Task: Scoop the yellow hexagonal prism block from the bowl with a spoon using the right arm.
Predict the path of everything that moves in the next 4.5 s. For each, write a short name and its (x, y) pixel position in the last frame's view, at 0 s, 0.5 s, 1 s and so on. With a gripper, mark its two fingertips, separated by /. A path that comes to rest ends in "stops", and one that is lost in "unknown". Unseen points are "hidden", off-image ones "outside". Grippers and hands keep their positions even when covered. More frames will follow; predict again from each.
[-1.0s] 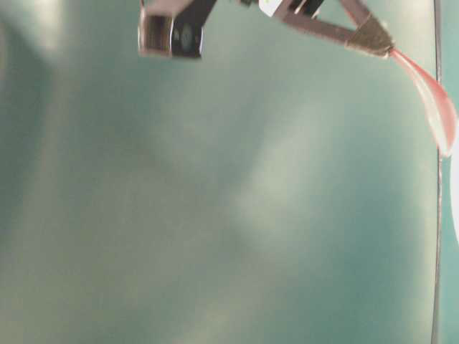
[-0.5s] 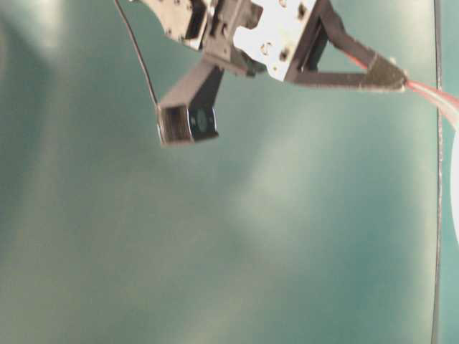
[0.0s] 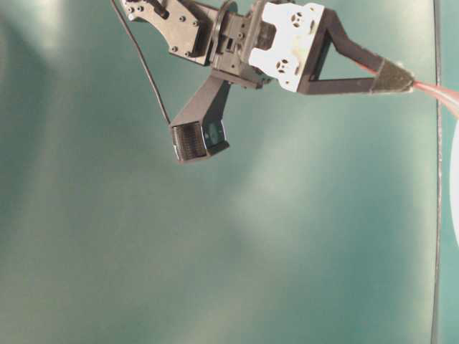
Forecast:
red plastic spoon: (430, 90) (457, 90) (456, 82) hidden (453, 116) (451, 141) (433, 173) (395, 186) (334, 166) (296, 154)
yellow hexagonal prism block: hidden hidden hidden hidden hidden hidden hidden (413, 246) (339, 212) (294, 191)
robot's right gripper: (404, 91)/(403, 90) (449, 99)/(443, 97) outside/(456, 84) outside outside outside/(455, 169) (442, 188)/(437, 177) (334, 185)/(340, 175) (269, 127)/(282, 124) (267, 126)/(279, 124)

